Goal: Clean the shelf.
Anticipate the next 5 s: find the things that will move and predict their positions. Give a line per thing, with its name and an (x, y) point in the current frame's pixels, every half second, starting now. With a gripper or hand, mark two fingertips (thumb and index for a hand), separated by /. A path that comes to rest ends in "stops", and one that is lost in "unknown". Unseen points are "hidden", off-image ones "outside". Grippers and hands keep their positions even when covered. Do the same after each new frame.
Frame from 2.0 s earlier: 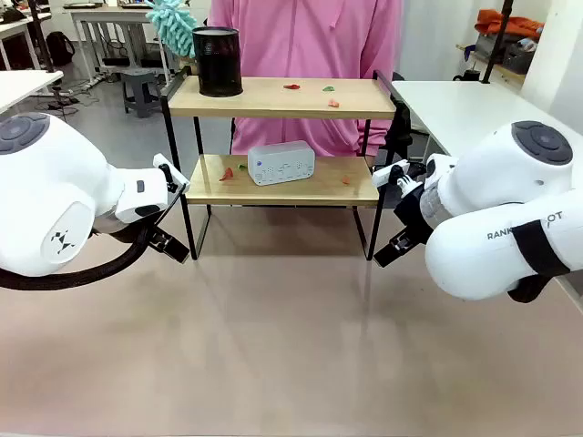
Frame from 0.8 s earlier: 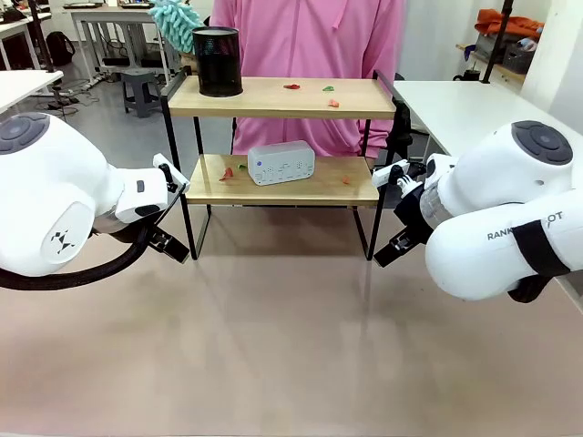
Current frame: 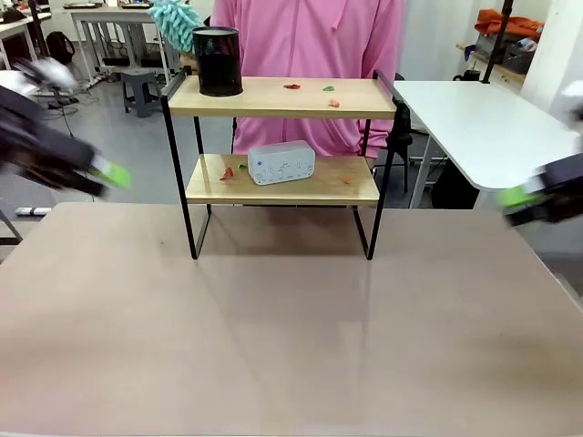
turquoise microfiber duster: (174, 21) (170, 21) (128, 51) (122, 79) (119, 97) (120, 100) (119, 101) (117, 100) (116, 100) (114, 98) (121, 90)
hand on the left: (183, 53)/(191, 58) (179, 55)/(189, 60) (157, 64)/(151, 80) (146, 67)/(140, 88) (139, 70)/(133, 94) (139, 72)/(133, 96) (138, 74)/(132, 97) (136, 74)/(131, 97) (136, 73)/(131, 97) (134, 71)/(130, 96) (116, 64)/(124, 101)
robot's left gripper: (128, 188)/(110, 197) outside outside outside outside (1, 69)/(22, 122) (51, 83)/(70, 136) (73, 82)/(89, 134) (89, 106)/(91, 113) (88, 99)/(93, 116) (91, 104)/(93, 111)
robot's right gripper: (506, 224)/(499, 202) outside outside outside stops

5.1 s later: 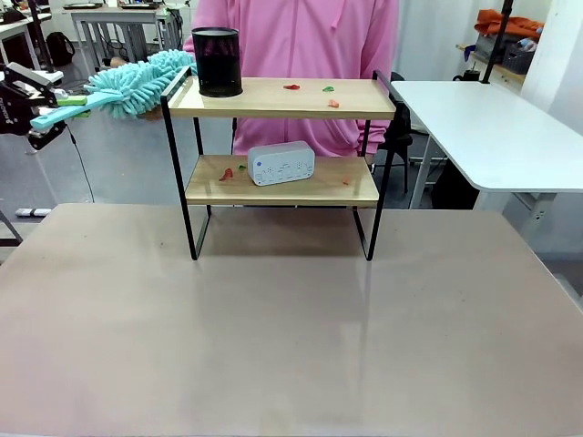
turquoise microfiber duster: (123, 88) (91, 64) (60, 107) (41, 200) (41, 196) (41, 194) (42, 194) (48, 203) (74, 230) (111, 239) (134, 220)
white power strip: (281, 163) (281, 163) (281, 163) (281, 163) (281, 163) (281, 163) hidden (293, 30) (297, 39) (308, 29) (324, 20)
hand on the right: outside outside outside outside outside (300, 123)/(301, 145) (311, 77)/(301, 85) (312, 45)/(288, 46) (315, 52)/(292, 51) (327, 43)/(303, 42) (342, 33)/(317, 32)
robot's left gripper: (91, 104)/(93, 111) (43, 77)/(46, 85) outside outside outside outside outside outside outside (5, 293)/(5, 292) (88, 258)/(84, 257)

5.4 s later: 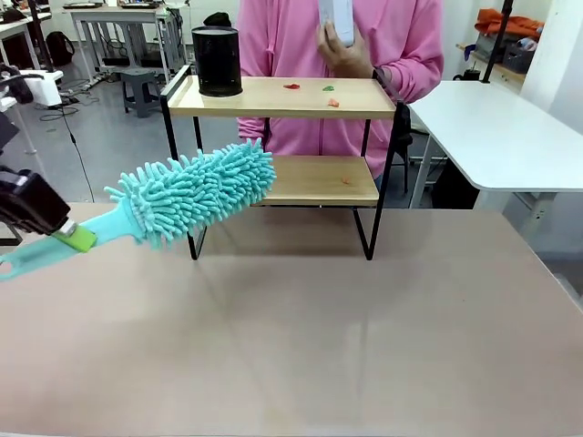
turquoise microfiber duster: (153, 204) (156, 185) (167, 178) (180, 177) (194, 178) (221, 177) (259, 179) (293, 186) (292, 194) (259, 205) (201, 201)
crumpled red paper scrap: hidden hidden (227, 174) (227, 174) (231, 174) (253, 174) (291, 177) (330, 188) (349, 240) (352, 271) (352, 271)
green paper scrap: hidden hidden (242, 167) (242, 167) (246, 166) (262, 166) (299, 169) (343, 182) (362, 213) (359, 249) (357, 261)
orange paper scrap: (345, 180) (345, 180) (345, 180) (345, 180) (345, 180) (345, 180) (345, 180) (351, 185) (352, 230) (349, 261) (348, 262)
robot's left gripper: (91, 247)/(87, 248) (112, 223)/(106, 223) (144, 214)/(137, 214) (163, 218)/(156, 218) (175, 222)/(168, 222) (202, 216)/(195, 216) (238, 219)/(232, 219) (271, 222)/(265, 221) (260, 221)/(255, 219) (182, 238)/(179, 235) (132, 235)/(130, 232)

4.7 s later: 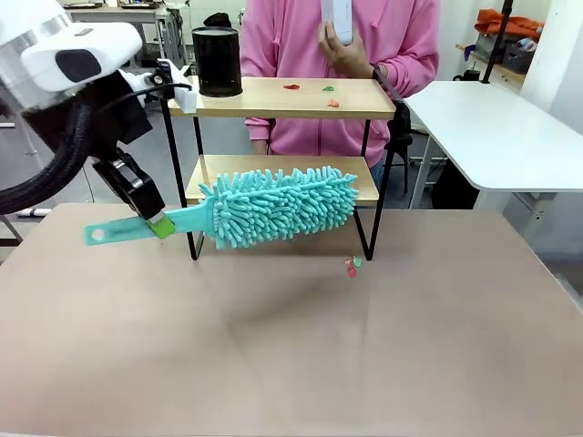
turquoise microfiber duster: (243, 211) (173, 194) (64, 105) (11, 133) (9, 118) (9, 118) (9, 117) (16, 95) (23, 73) (74, 49) (123, 33)
white power strip: (337, 12) (333, 12) (331, 14) (328, 16) (322, 32) (288, 135) (288, 158) stops
black mesh pen holder: (218, 62) (218, 62) (218, 62) (218, 62) (218, 62) (218, 62) (218, 62) (243, 40) (269, 18) (281, 10) (290, 12)
hand on the left: outside outside outside outside outside outside (246, 31)/(204, 10) (260, 19)/(238, 8) (273, 7)/(272, 7) (281, 3)/(289, 8) (290, 4)/(299, 10)
hand on the right: (355, 27)/(328, 23) (352, 26)/(325, 23) (348, 27)/(321, 25) (344, 29)/(318, 26) (344, 46)/(317, 46) (304, 121)/(299, 131) (283, 137)/(312, 146) outside outside outside outside
robot's left gripper: (169, 235)/(166, 232) (60, 227)/(60, 225) outside outside outside outside outside outside outside outside (46, 40)/(42, 47)

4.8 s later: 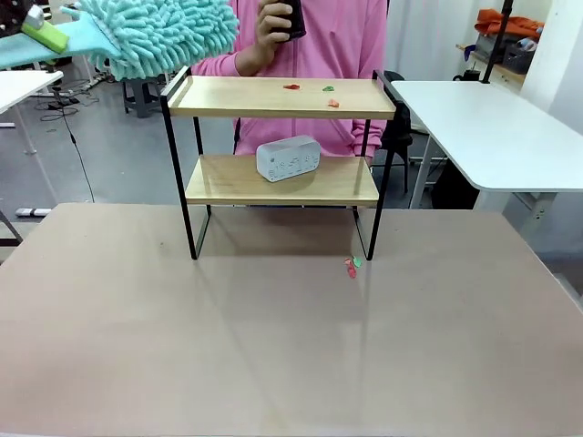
turquoise microfiber duster: (123, 35) (123, 31) (146, 38) (203, 62) (252, 78) (272, 82) (258, 84) (237, 84) (187, 35) (38, 41) (21, 78)
black mesh pen holder: (283, 12) (299, 12) (312, 13) (319, 14) (325, 16) (328, 16) (328, 17) (327, 17) hidden (329, 18) (330, 18)
thin red paper scrap: (291, 86) (291, 86) (293, 87) (296, 87) (311, 91) (332, 96) hidden (317, 285) stops
green paper scrap: (328, 88) (328, 88) (328, 88) (328, 88) (333, 89) (351, 95) (366, 100) hidden (367, 102) stops
orange paper scrap: (333, 103) (333, 103) (333, 103) (333, 103) (333, 103) (333, 103) hidden (312, 258) stops
hand on the left: (283, 4)/(291, 10) (300, 4)/(309, 11) (312, 4)/(321, 9) (318, 4)/(324, 5) (323, 4)/(328, 3) (326, 4)/(332, 4) (326, 4)/(331, 4) (325, 5)/(330, 5) outside (327, 5)/(332, 5) (328, 6)/(333, 6)
robot's left gripper: (60, 45)/(56, 52) (42, 37)/(38, 44) (140, 63)/(135, 68) (185, 89)/(179, 94) (235, 90)/(229, 93) (246, 97)/(239, 100) (184, 96)/(181, 101) (104, 79)/(106, 87) (18, 33)/(23, 45) outside outside

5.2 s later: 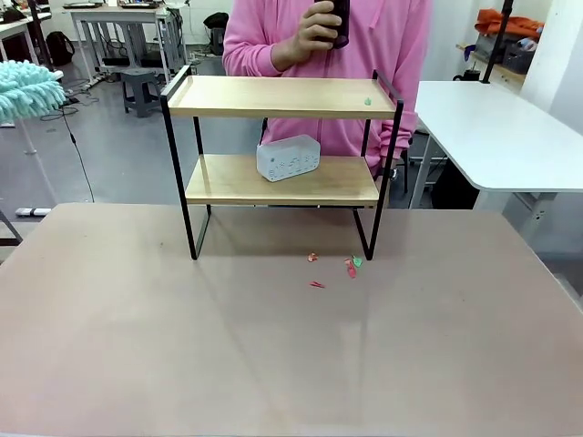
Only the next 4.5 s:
turquoise microfiber duster: (14, 93) (16, 88) (97, 37) (165, 14) (205, 38) (227, 66) (252, 85) (259, 89) (266, 94) (271, 97)
green paper scrap: (367, 102) (367, 102) (367, 102) (367, 102) (367, 102) (367, 102) (369, 114) (381, 174) (393, 235) (402, 283)
robot's left gripper: outside outside outside (152, 33)/(151, 43) (152, 38)/(150, 48) (199, 87)/(195, 93) (216, 91)/(212, 98) (231, 96)/(227, 103) (236, 103)/(232, 109) (180, 87)/(179, 95)

